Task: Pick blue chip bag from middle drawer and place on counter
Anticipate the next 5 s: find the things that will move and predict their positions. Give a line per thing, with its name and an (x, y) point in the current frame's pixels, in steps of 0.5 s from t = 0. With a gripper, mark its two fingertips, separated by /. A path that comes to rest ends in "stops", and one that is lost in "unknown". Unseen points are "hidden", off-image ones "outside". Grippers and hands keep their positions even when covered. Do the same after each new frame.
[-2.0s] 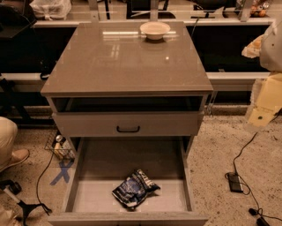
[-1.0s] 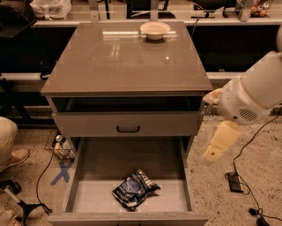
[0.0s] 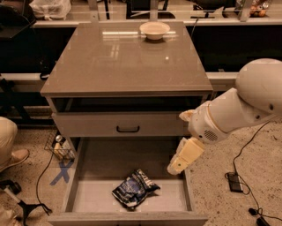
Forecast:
robot gripper: (171, 172)/(174, 162) (158, 183)/(161, 174) (151, 188)/(154, 179) (150, 189)/(153, 180) (155, 192)/(157, 184) (155, 195)/(157, 186) (154, 198)/(156, 188) (151, 199)/(152, 188) (147, 201)/(148, 187) (143, 200)/(145, 184) (143, 194)/(145, 181)

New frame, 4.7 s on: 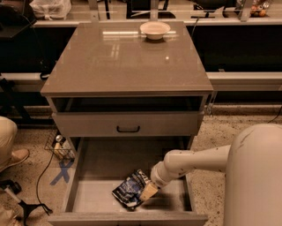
blue chip bag: (135, 189) (135, 188) (139, 184) (146, 178) (151, 175) (157, 171) (162, 156) (174, 132) (182, 113) (182, 101) (185, 69)
robot gripper: (141, 199)/(144, 181) (143, 191)/(145, 180) (149, 184)/(150, 177) (157, 176)/(157, 172) (163, 174)/(163, 169) (169, 170)/(169, 165) (177, 156)/(177, 151) (190, 131)/(191, 124) (200, 113)/(203, 105) (200, 102)/(203, 95) (204, 72)/(206, 65)

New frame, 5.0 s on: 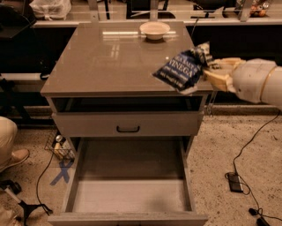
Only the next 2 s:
blue chip bag: (185, 69) (176, 57) (168, 46) (160, 39) (154, 41)
robot gripper: (204, 72)/(206, 65) (194, 59)/(197, 53) (184, 47)/(187, 40) (175, 39)/(178, 32) (167, 41)/(170, 34)

